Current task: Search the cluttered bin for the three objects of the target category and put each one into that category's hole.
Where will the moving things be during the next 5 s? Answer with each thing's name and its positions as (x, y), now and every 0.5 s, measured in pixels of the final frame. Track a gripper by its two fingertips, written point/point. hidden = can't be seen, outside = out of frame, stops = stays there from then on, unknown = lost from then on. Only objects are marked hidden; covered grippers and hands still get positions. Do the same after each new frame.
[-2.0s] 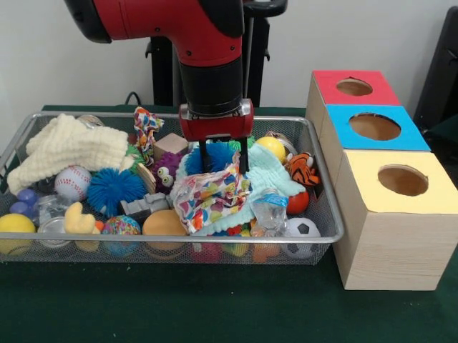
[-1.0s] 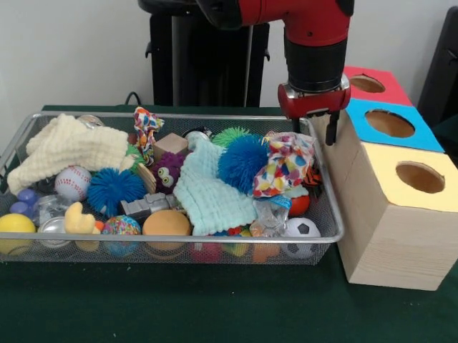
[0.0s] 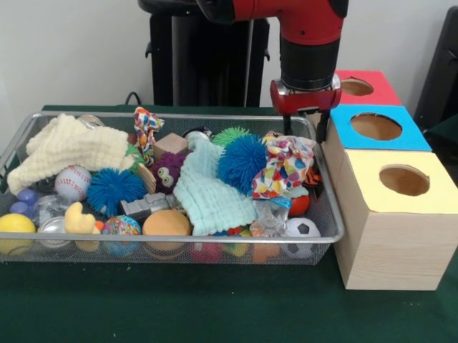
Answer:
crumpled polka-dot paper: (283, 166) (282, 167) (275, 175) (253, 197) (255, 197) (259, 197) stops
blue spiky ball: (245, 162) (240, 163) (229, 165) (215, 162) (213, 163) (220, 163) stops
gripper: (314, 143)/(290, 146) (298, 148)/(274, 151) (256, 161)/(232, 162) (226, 167)/(203, 168) (223, 173)/(200, 174) (238, 168)/(215, 170) (261, 103)/(235, 103) (295, 30)/(266, 30) (355, 30)/(327, 32) (382, 48)/(355, 51) (371, 56)/(344, 58)

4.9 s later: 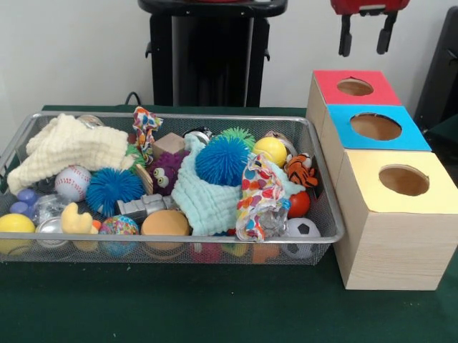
gripper: (374, 53)/(347, 55) (352, 95)/(324, 97) (338, 134)/(311, 136) (338, 135)/(312, 137) (337, 135)/(310, 137) (337, 135)/(310, 138) (335, 134)/(308, 137) (310, 121)/(284, 122) (302, 122)/(277, 123) (308, 128)/(285, 130) (306, 137)/(284, 139)

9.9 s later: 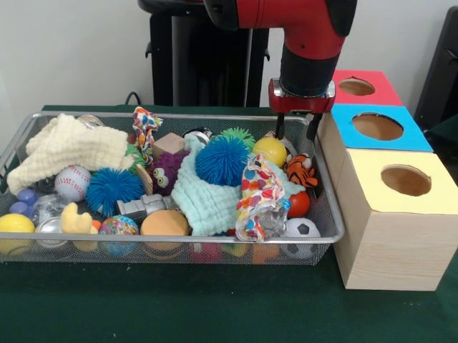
crumpled polka-dot paper: (260, 197) (257, 198) (256, 198) (252, 199) (252, 199) (242, 201) (242, 201) (238, 199) (217, 198) (218, 195) (224, 197)
blue spiky ball: (223, 161) (223, 161) (225, 162) (225, 162) (225, 162) (227, 162) (227, 162) (227, 161) (225, 160) (221, 156) (215, 155)
crushed clear plastic bottle: (271, 217) (271, 217) (271, 217) (269, 217) (268, 217) (264, 216) (264, 216) (263, 211) (263, 194) (262, 186) (259, 184)
mint green cloth: (222, 189) (222, 189) (222, 189) (222, 189) (222, 189) (221, 189) (221, 189) (221, 188) (219, 185) (216, 181) (213, 180)
gripper: (303, 140)/(281, 140) (305, 147)/(282, 148) (311, 168)/(286, 169) (322, 210)/(295, 210) (325, 227)/(296, 228) (311, 234)/(284, 234) (311, 235)/(284, 235) (309, 230)/(282, 230) (306, 208)/(280, 208) (304, 203)/(279, 204) (294, 209)/(270, 209)

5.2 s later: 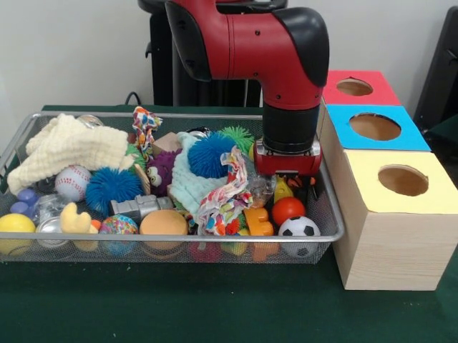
crumpled polka-dot paper: (226, 197) (226, 197) (228, 197) (229, 197) (231, 197) (231, 197) (233, 198) (233, 195) (233, 195) (235, 197) (237, 199)
blue spiky ball: (213, 154) (213, 154) (213, 154) (214, 155) (216, 156) (216, 156) (218, 157) (218, 154) (219, 154) (220, 157) (222, 159)
plush tiger toy: (298, 174) (299, 171) (299, 163) (299, 156) (299, 154) (299, 154) (296, 146) (295, 141) stops
crushed clear plastic bottle: (258, 184) (258, 183) (260, 179) (263, 177) (267, 180) (267, 180) (269, 179) (270, 177) (270, 177) (271, 182) (273, 190)
gripper: (295, 208)/(271, 208) (295, 203)/(272, 203) (298, 193)/(274, 193) (305, 180)/(281, 181) (306, 182)/(282, 183) (306, 180)/(282, 182) (304, 161)/(281, 162) (304, 152)/(280, 154) (304, 152)/(280, 153) (304, 155)/(280, 156) (302, 151)/(302, 151)

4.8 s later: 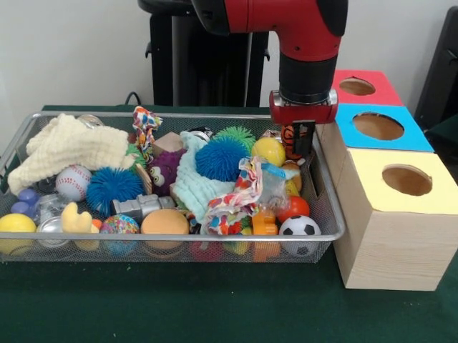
gripper: (302, 155)/(293, 156) (302, 149)/(302, 149) (302, 149)/(302, 149) (314, 146)/(291, 147) (312, 142)/(289, 144) (312, 140)/(289, 142) (310, 137)/(287, 138) (299, 130)/(277, 131) (294, 130)/(271, 131) (283, 131)/(282, 131) (283, 132)/(283, 132)

